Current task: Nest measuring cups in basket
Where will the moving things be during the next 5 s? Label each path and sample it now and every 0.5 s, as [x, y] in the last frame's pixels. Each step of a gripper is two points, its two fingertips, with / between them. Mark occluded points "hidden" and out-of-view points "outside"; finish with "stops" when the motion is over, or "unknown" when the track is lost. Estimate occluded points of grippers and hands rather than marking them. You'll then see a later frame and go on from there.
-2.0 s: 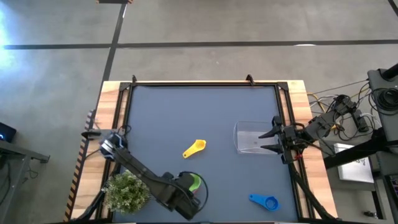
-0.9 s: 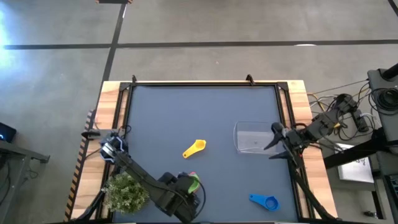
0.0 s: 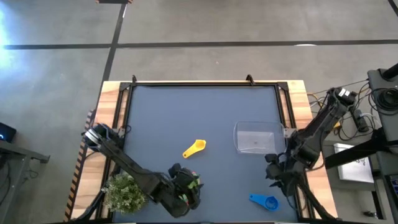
blue measuring cup: [265, 202] [265, 202] [266, 203] [264, 206] [263, 206] [264, 207] [263, 208] [262, 208] [263, 209] stops
robot's left gripper: [199, 178]/[203, 184] [204, 172]/[205, 175] stops
robot's right gripper: [270, 187]/[267, 180] [271, 195]/[268, 189] [272, 200]/[270, 193] [272, 202]/[269, 195] [270, 205]/[267, 198] [270, 206]/[268, 199] [270, 212]/[268, 205] [269, 208]/[268, 201] [268, 208]/[267, 201] [268, 211]/[267, 204] [266, 212]/[266, 205]

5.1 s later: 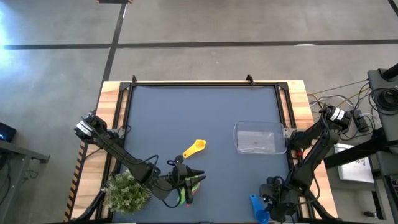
blue measuring cup: [260, 210] [260, 210] [260, 210] [260, 210] [260, 210] [248, 195] [239, 188] [236, 185] [234, 183] [231, 182] [223, 180]
robot's left gripper: [205, 172]/[206, 175] [205, 172]/[206, 175] [205, 172]/[206, 175] [204, 172]/[206, 175] [205, 172]/[206, 175] [204, 170]/[205, 173] [211, 174]/[213, 185] [223, 179]/[224, 191] [228, 176]/[229, 189] [230, 178]/[230, 187] [228, 179]/[228, 185]
robot's right gripper: [266, 212]/[266, 205] [265, 212]/[265, 205] [265, 213]/[264, 206] [265, 216]/[264, 209] [264, 211]/[264, 209] [251, 192]/[251, 192] [241, 185]/[241, 185] [237, 182]/[237, 182] [236, 180]/[236, 180] stops

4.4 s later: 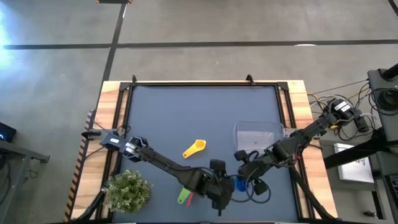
blue measuring cup: [233, 183] [225, 181] [216, 178] [201, 187] [193, 181] [191, 183] [189, 185] [188, 186] stops
robot's left gripper: [229, 178]/[229, 188] [229, 179]/[229, 185] [215, 176]/[216, 182] [194, 186]/[196, 191] [188, 182]/[191, 187] [183, 182]/[186, 187] [179, 185]/[183, 191] [183, 189]/[188, 197] [188, 165]/[193, 172] [193, 147]/[198, 154] [189, 143]/[195, 148]
robot's right gripper: [236, 180]/[236, 180] [237, 179]/[237, 179] [243, 176]/[239, 168] [249, 169]/[245, 160] [247, 173]/[244, 164] stops

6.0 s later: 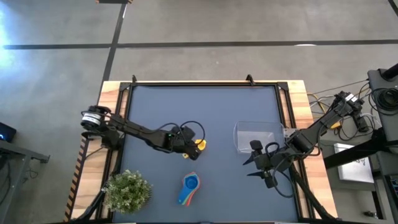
yellow measuring cup: [195, 148] [195, 148] [194, 148] [192, 156] [190, 170] [188, 184] [188, 186] stops
robot's left gripper: [192, 138]/[198, 143] [193, 138]/[199, 142] [196, 142]/[197, 143] [193, 145]/[193, 145] [183, 171]/[183, 171] [186, 181]/[186, 181] [187, 178]/[188, 178] [184, 174]/[185, 175] [175, 179]/[176, 180] [180, 190]/[182, 190] [176, 188]/[178, 189]
robot's right gripper: [247, 174]/[244, 165] [247, 174]/[244, 165] [247, 174]/[244, 165] [248, 174]/[244, 165] [249, 175]/[245, 166] [249, 175]/[245, 166] [249, 175]/[245, 166] [248, 175]/[245, 166] [246, 183]/[243, 177] [249, 187]/[248, 185] [250, 186]/[249, 185]

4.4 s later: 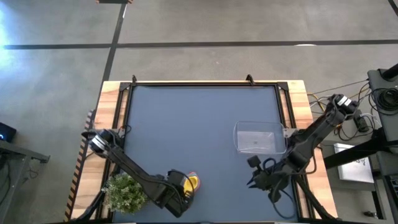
blue measuring cup: [189, 188] [190, 188] [190, 188] [194, 187] [203, 182] [211, 172] [213, 165] stops
green measuring cup: [189, 188] [190, 188] [190, 188] [194, 187] [202, 182] [210, 172] [213, 165] stops
red measuring cup: [191, 187] [191, 187] [191, 187] [194, 186] [202, 181] [209, 172] [212, 165] stops
yellow measuring cup: [189, 187] [190, 188] [191, 188] [195, 187] [204, 182] [212, 171] [214, 164] stops
robot's left gripper: [179, 188]/[180, 189] [181, 190]/[182, 191] [176, 193]/[178, 194] [183, 196]/[185, 197] [196, 188]/[197, 190] [204, 180]/[206, 181] [208, 171]/[209, 172] [203, 170]/[204, 171] [201, 162]/[202, 163] [202, 158]/[202, 159] [190, 139]/[190, 141]
robot's right gripper: [248, 187]/[248, 185] [249, 186]/[249, 185] [250, 186]/[249, 185] [250, 186]/[249, 185] [250, 186]/[249, 185] [250, 186]/[249, 185] [248, 184]/[247, 183] [240, 180]/[238, 170] [229, 178]/[229, 161] [225, 179]/[225, 163] [220, 170]/[221, 156]

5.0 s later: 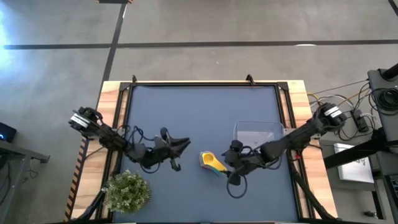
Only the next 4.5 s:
robot's left gripper: [190, 139]/[190, 141] [188, 130]/[189, 131] [188, 132]/[188, 133] [183, 129]/[183, 130] stops
robot's right gripper: [220, 170]/[221, 156] [214, 165]/[218, 151] [214, 165]/[217, 151] [214, 165]/[217, 151] [213, 168]/[217, 154] [214, 170]/[218, 156] [214, 170]/[218, 156] [213, 167]/[218, 153] [214, 166]/[219, 152] [213, 170]/[217, 156]

